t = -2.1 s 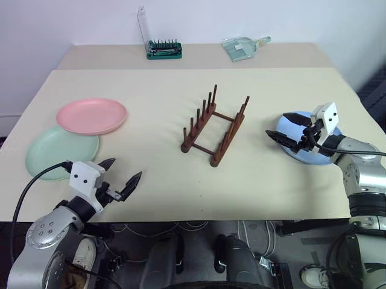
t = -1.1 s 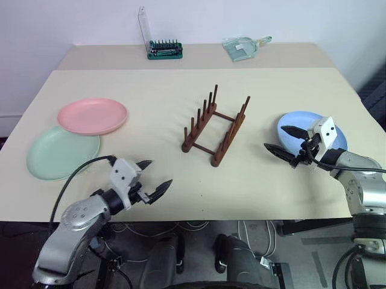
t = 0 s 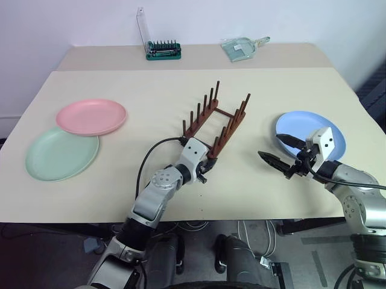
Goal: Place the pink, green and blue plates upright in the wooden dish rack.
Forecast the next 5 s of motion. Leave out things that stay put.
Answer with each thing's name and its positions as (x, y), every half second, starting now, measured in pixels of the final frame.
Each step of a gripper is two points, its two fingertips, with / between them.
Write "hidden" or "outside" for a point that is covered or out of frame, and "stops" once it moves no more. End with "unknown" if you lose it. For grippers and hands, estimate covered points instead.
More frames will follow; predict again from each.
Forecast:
wooden dish rack: (215, 123) (223, 133) (227, 143) (224, 143) (223, 141) (224, 135) (225, 131) (224, 129) (223, 125) stops
left gripper: (209, 153)/(217, 158) (206, 159)/(210, 165) (196, 164)/(200, 174) (180, 162)/(187, 175) (195, 174)/(197, 177) (189, 158)/(192, 160) (187, 157)/(189, 159) (191, 161)/(194, 164) (194, 149)/(196, 152) (174, 141)/(180, 145) (121, 129)/(135, 133)
right gripper: (276, 135)/(258, 152) (268, 151)/(254, 169) (266, 163)/(254, 181) (264, 161)/(257, 171) (251, 162)/(250, 164) (250, 153)/(248, 156) (249, 148)/(248, 150) (248, 147)/(247, 149) (246, 146)/(244, 148) (246, 145)/(244, 150) (246, 144)/(242, 156)

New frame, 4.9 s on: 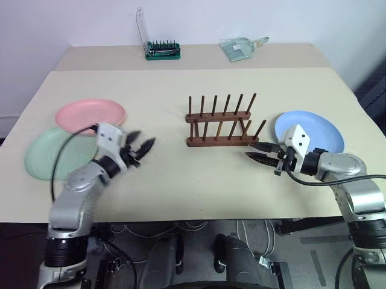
pink plate: (91, 116) (90, 114) (93, 113) (96, 112) (98, 75) (165, 46) (193, 48) (214, 46) (245, 46) (257, 53) (260, 67)
left gripper: (141, 131)/(155, 138) (41, 119)/(54, 114) (57, 123)/(65, 119) (62, 122)/(65, 119) (58, 82)/(62, 81) (117, 34)/(122, 32) (143, 34)/(148, 32) (108, 40)/(127, 38) (70, 47)/(107, 45) (114, 92)/(145, 102) (156, 130)/(179, 147)
right gripper: (249, 144)/(245, 153) (235, 140)/(230, 167) (234, 141)/(228, 168) (233, 140)/(227, 167) (230, 117)/(223, 151) (183, 72)/(179, 113) (176, 82)/(176, 99) (199, 81)/(198, 89) (228, 75)/(224, 81) (251, 64)/(245, 69) (259, 60)/(260, 62)

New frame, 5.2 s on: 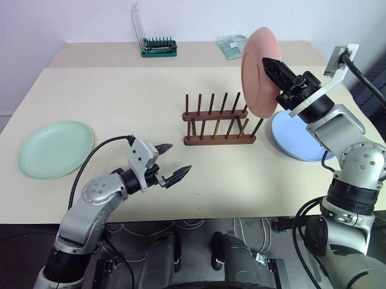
pink plate: (261, 72) (260, 83) (259, 95) (257, 100) stops
green plate: (56, 149) (56, 149) (56, 149) (56, 150) (55, 150) (56, 149) (65, 122) (74, 95) (113, 58) (164, 40) (177, 42)
left gripper: (173, 145)/(192, 166) (172, 146)/(192, 166) (172, 146)/(191, 167) (162, 138)/(183, 156) (98, 130)/(119, 137) (0, 151)/(12, 143) (13, 127)/(22, 121) (25, 103)/(31, 100) (62, 57)/(67, 55) (110, 26)/(116, 25) (124, 29)/(129, 28)
right gripper: (262, 58)/(266, 60) (264, 58)/(269, 59) (266, 58)/(271, 59) (273, 45)/(287, 38) (250, 63)/(270, 41) (194, 134)/(201, 102) (193, 132)/(200, 99) (191, 129)/(199, 96) (185, 118)/(192, 83) (175, 107)/(180, 72) (175, 101)/(175, 84)

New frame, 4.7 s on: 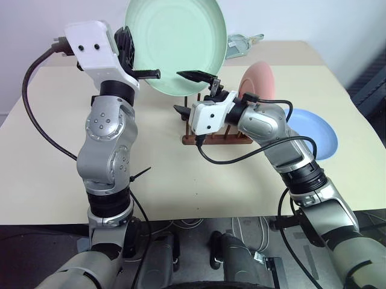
pink plate: (256, 100) (256, 100) (254, 99) (253, 99) (252, 99) (252, 99) (253, 99) (256, 98) (264, 100) (267, 100) (268, 100)
green plate: (175, 42) (178, 42) (178, 40) (191, 36) (206, 49) (213, 63) (220, 77) (223, 93) (224, 99) stops
left gripper: (122, 28)/(128, 27) (125, 30)/(130, 29) (33, 25)/(74, 14) (92, 85)/(126, 90) (147, 130)/(170, 147) (154, 137)/(175, 155) (160, 143)/(181, 162) (161, 146)/(181, 165) (162, 146)/(182, 166) (165, 147)/(185, 166) (171, 144)/(190, 163)
right gripper: (173, 105)/(176, 72) (176, 98)/(174, 92) (174, 93)/(173, 88) (188, 68)/(197, 61) (204, 60)/(217, 56) (212, 63)/(221, 60) (219, 66)/(225, 65) (221, 68)/(226, 68) (236, 59)/(242, 58) (275, 36)/(282, 32) (309, 50)/(315, 46)

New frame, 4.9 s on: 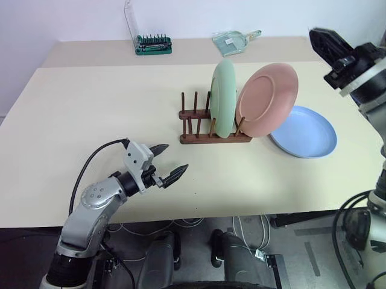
blue plate: (303, 132) (306, 134) (307, 134) (318, 136) (373, 30) (284, 5) (198, 24) (187, 58) (191, 73) (190, 87) (188, 101)
left gripper: (169, 144)/(189, 164) (178, 141)/(197, 161) (178, 142)/(197, 162) (179, 142)/(198, 161) (182, 141)/(201, 161) (166, 139)/(186, 157) (154, 138)/(175, 155) stops
right gripper: (309, 31)/(314, 28) (307, 127)/(320, 119) (287, 155)/(302, 141) (297, 154)/(303, 148) (343, 59)/(353, 54) (272, 15)/(281, 13) (200, 15)/(207, 15) (186, 44)/(191, 43) (189, 57)/(194, 56) (186, 62)/(191, 60) (182, 60)/(187, 59)

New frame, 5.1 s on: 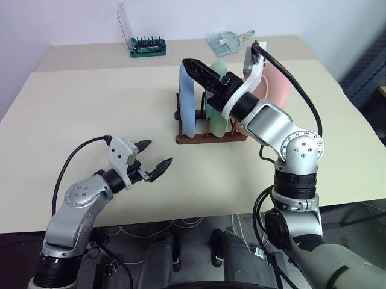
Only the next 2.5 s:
pink plate: (262, 99) (263, 99) (267, 99) (265, 99) (253, 98) (249, 98)
left gripper: (152, 140)/(173, 157) (156, 142)/(176, 160) (171, 147)/(190, 168) (183, 148)/(200, 172) (181, 148)/(198, 171) (136, 148)/(157, 164)
right gripper: (182, 60)/(187, 58) (204, 43)/(208, 41) (294, 57)/(297, 52) (292, 95)/(294, 90) (277, 92)/(279, 89) (293, 129)/(294, 126)

